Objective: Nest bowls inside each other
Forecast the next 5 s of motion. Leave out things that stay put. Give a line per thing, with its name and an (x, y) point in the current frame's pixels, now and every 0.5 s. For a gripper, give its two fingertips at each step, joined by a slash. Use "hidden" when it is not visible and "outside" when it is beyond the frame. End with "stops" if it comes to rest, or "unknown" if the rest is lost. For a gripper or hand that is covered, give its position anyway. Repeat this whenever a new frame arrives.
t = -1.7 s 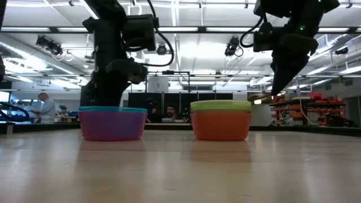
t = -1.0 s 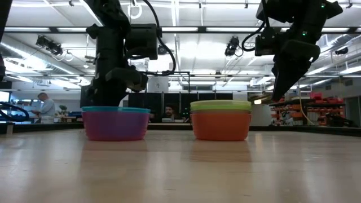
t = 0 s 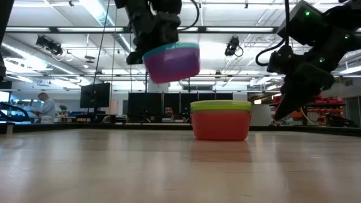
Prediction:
nested purple and teal bowls: (172, 63) (175, 62) (178, 61) (174, 78) (177, 92) (178, 99) (179, 104) (177, 107) (176, 109) stops
nested orange and green bowls: (221, 120) (205, 120) (189, 120) (180, 120) (180, 120) (179, 120) (179, 120) (177, 120) stops
robot's left gripper: (161, 76)/(161, 76) (170, 68)/(170, 68) (168, 70)/(169, 70) (161, 90)/(162, 90) (164, 104)/(165, 104) (164, 105)/(165, 104) (166, 106)/(168, 105) (164, 107)/(170, 103) (163, 107)/(170, 103) (163, 101)/(170, 96) (158, 95)/(163, 91)
robot's right gripper: (275, 120)/(275, 120) (261, 120)/(261, 120) (226, 121)/(226, 121) (214, 116)/(214, 116) (223, 121)/(223, 121) (222, 111)/(222, 111) (230, 86)/(230, 86) (231, 86)/(231, 86) (232, 87)/(232, 87) (232, 87)/(232, 87) (236, 89)/(235, 89)

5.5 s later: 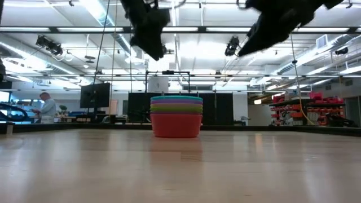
robot's left gripper: (158, 61)/(162, 58) (154, 33)/(158, 30) (145, 47)/(149, 46) (119, 47)/(122, 45) (118, 39)/(122, 35) (119, 32)/(121, 26) (111, 35)/(113, 30) (110, 27)/(108, 20) (107, 17)/(103, 8) (100, 1)/outside outside
robot's right gripper: (239, 58)/(239, 58) (273, 23)/(272, 23) (279, 24)/(279, 24) (284, 4)/(284, 4) outside outside outside outside outside outside outside

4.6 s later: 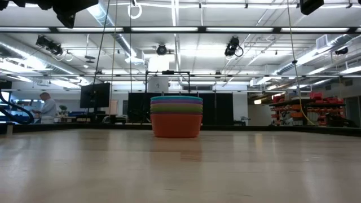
robot's left gripper: outside outside outside (82, 1)/outside (80, 5)/outside (83, 8)/outside (87, 23)/(84, 16) (87, 29)/(84, 22) (86, 33)/(84, 27) (84, 32)/(77, 25) (78, 30)/(68, 24)
robot's right gripper: outside outside outside outside outside outside outside outside/(299, 1) (300, 5)/(299, 6) (299, 7)/(298, 8) (298, 21)/(297, 22)

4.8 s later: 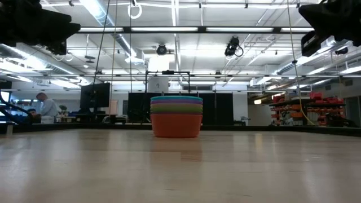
robot's left gripper: (80, 28)/(72, 20) (78, 37)/(68, 31) (87, 45)/(80, 40) (91, 48)/(86, 45) (91, 48)/(87, 44) (91, 49)/(86, 45) (92, 48)/(87, 44) (78, 41)/(66, 36) (77, 48)/(66, 43) (89, 56)/(82, 52) (94, 62)/(90, 59)
robot's right gripper: (299, 10)/(298, 12) (294, 30)/(293, 31) (284, 45)/(284, 45) (282, 53)/(281, 53) (282, 30)/(281, 30) (282, 36)/(281, 37) (282, 48)/(282, 49) (282, 48)/(282, 49) (282, 42)/(281, 43) (275, 50)/(275, 51) (275, 59)/(275, 59)

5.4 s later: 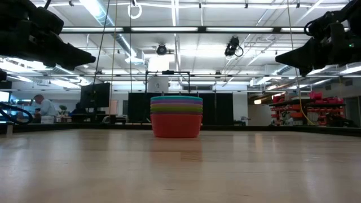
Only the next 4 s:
robot's left gripper: (94, 63)/(90, 60) (96, 57)/(91, 53) (96, 55)/(92, 51) stops

